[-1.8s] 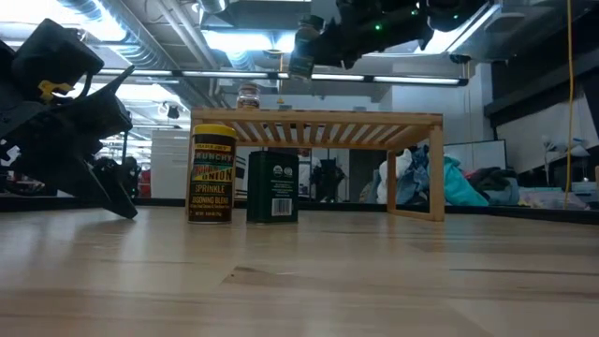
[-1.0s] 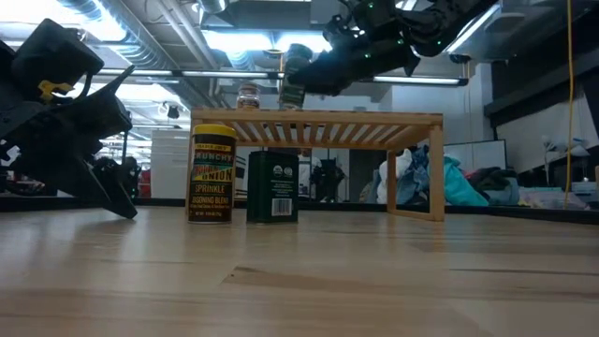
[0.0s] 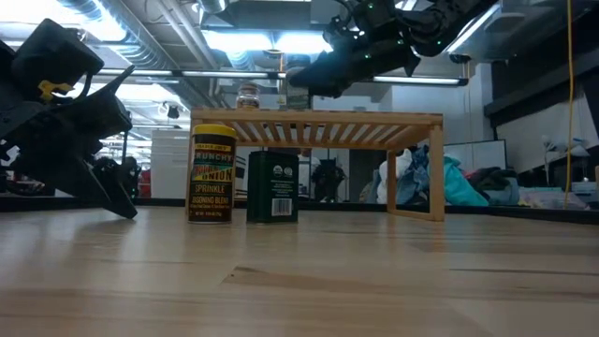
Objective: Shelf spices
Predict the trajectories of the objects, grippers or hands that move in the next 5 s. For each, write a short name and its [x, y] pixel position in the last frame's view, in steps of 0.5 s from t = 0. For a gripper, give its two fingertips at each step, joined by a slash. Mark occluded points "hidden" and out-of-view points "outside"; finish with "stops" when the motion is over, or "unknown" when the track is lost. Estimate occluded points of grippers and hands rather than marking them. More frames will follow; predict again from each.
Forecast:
robot's left gripper: [131, 218]/[106, 206] [131, 218]/[106, 206] [131, 218]/[105, 206] [131, 218]/[106, 206] [131, 218]/[105, 206] [132, 218]/[106, 206] [183, 139]/[164, 102] [185, 108]/[166, 55] [168, 170]/[164, 138] [198, 188]/[198, 174] [230, 185]/[238, 178]
robot's right gripper: [292, 80]/[294, 89] [290, 75]/[293, 86] [287, 58]/[289, 70] [312, 19]/[313, 35] [393, 15]/[383, 39] [452, 26]/[440, 55] [459, 33]/[447, 61] [459, 34]/[447, 63] [459, 35]/[447, 63] [459, 40]/[448, 67] [462, 48]/[451, 74]

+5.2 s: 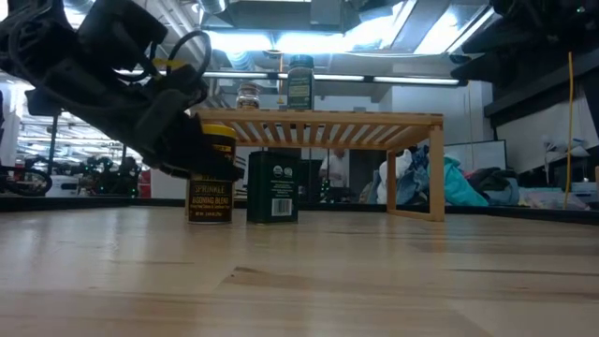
yellow-lidded seasoning jar: [212, 174] [240, 121] [275, 65] [319, 4] [347, 1] [370, 19] [374, 39] [362, 53] [343, 64] [331, 76] [322, 89]
robot's left gripper: [233, 182]/[238, 177] [251, 156]/[254, 149] [297, 55]/[300, 45] outside outside [387, 16]/[389, 3] [392, 47]/[392, 35] [375, 60]/[376, 52] [355, 68]/[356, 61] [341, 79]/[343, 73] [334, 93]/[335, 87]
robot's right gripper: [463, 51]/[452, 76] [464, 55]/[453, 79] [467, 62]/[455, 85] [468, 65]/[456, 86] [468, 65]/[456, 86] [468, 65]/[456, 86] [469, 78]/[457, 97] [467, 85]/[454, 102] stops

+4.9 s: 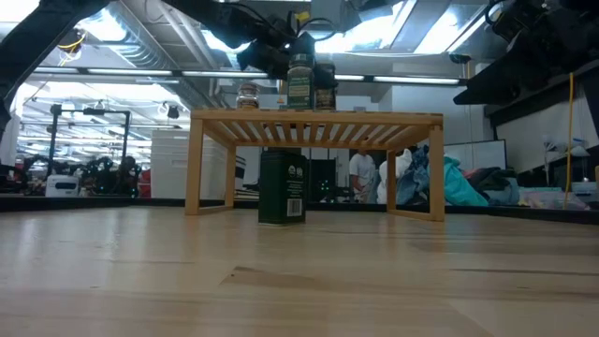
yellow-lidded seasoning jar: [324, 88] [317, 92] [311, 96] [309, 99] [310, 101] stops
robot's left gripper: [336, 92]/[337, 85] [323, 104]/[323, 98] [321, 106]/[322, 100] [317, 111]/[318, 104] [320, 111]/[320, 104] [321, 117]/[323, 112] stops
robot's right gripper: [467, 87]/[454, 102] [467, 88]/[454, 103] [467, 88]/[454, 103] [467, 88]/[454, 103] [468, 89]/[455, 104] [468, 89]/[455, 104] [469, 93]/[457, 107] [469, 93]/[457, 107] [471, 97]/[458, 110] stops

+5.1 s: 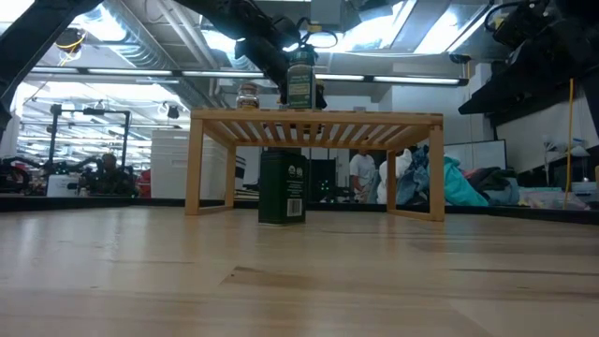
yellow-lidded seasoning jar: [313, 103] [311, 100] [315, 96] [318, 91] [320, 92] [317, 92] [317, 95] [320, 98] stops
robot's left gripper: [320, 113]/[325, 108] [317, 111]/[321, 106] [323, 106]/[326, 102] [330, 98]/[334, 94] [330, 98]/[334, 93] [327, 103]/[331, 97] [329, 108]/[334, 102] [330, 108]/[335, 103] [330, 109]/[335, 103] [333, 107]/[338, 101] [335, 106]/[340, 100]

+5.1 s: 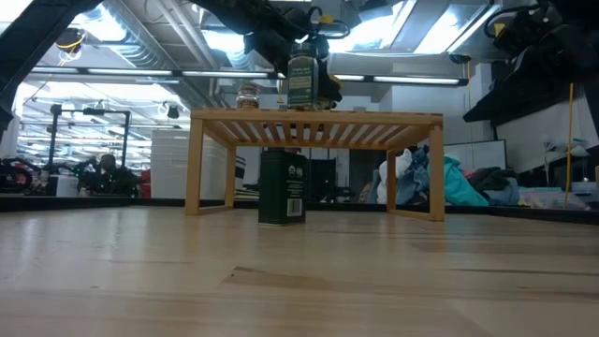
yellow-lidded seasoning jar: [324, 97] [319, 100] [316, 101] stops
robot's left gripper: [334, 107]/[339, 101] [329, 109]/[334, 104] [327, 111]/[332, 106] [326, 112]/[330, 108] [325, 112]/[330, 109] [323, 113]/[329, 110] [324, 112]/[330, 108] [325, 112]/[331, 108] [323, 113]/[330, 109] [321, 115]/[332, 108] [317, 99]/[329, 91]

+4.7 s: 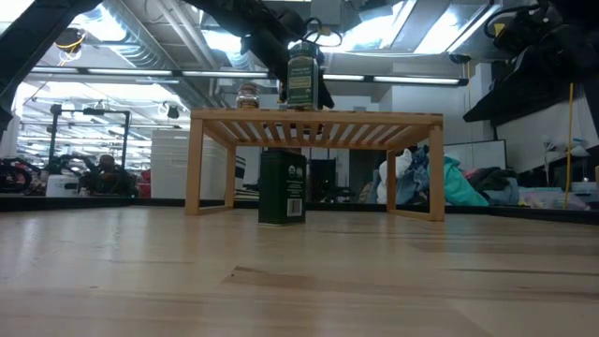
robot's left gripper: [320, 114]/[332, 107] [314, 88]/[325, 80] [303, 48]/[311, 30] [290, 26]/outside [272, 68]/[294, 54] [282, 101]/[315, 85] [199, 72]/[227, 73] [157, 136]/[184, 135] [188, 171]/[212, 168] [224, 174]/[243, 172] [246, 191]/[265, 187]
robot's right gripper: [478, 107]/[464, 120] [478, 107]/[464, 120] [478, 107]/[464, 120] [478, 108]/[465, 120] [478, 109]/[465, 121] [478, 109]/[465, 121] [479, 109]/[465, 122] [479, 110]/[465, 121] [478, 103]/[466, 121] [472, 115]/[456, 137] [470, 132]/[455, 154]

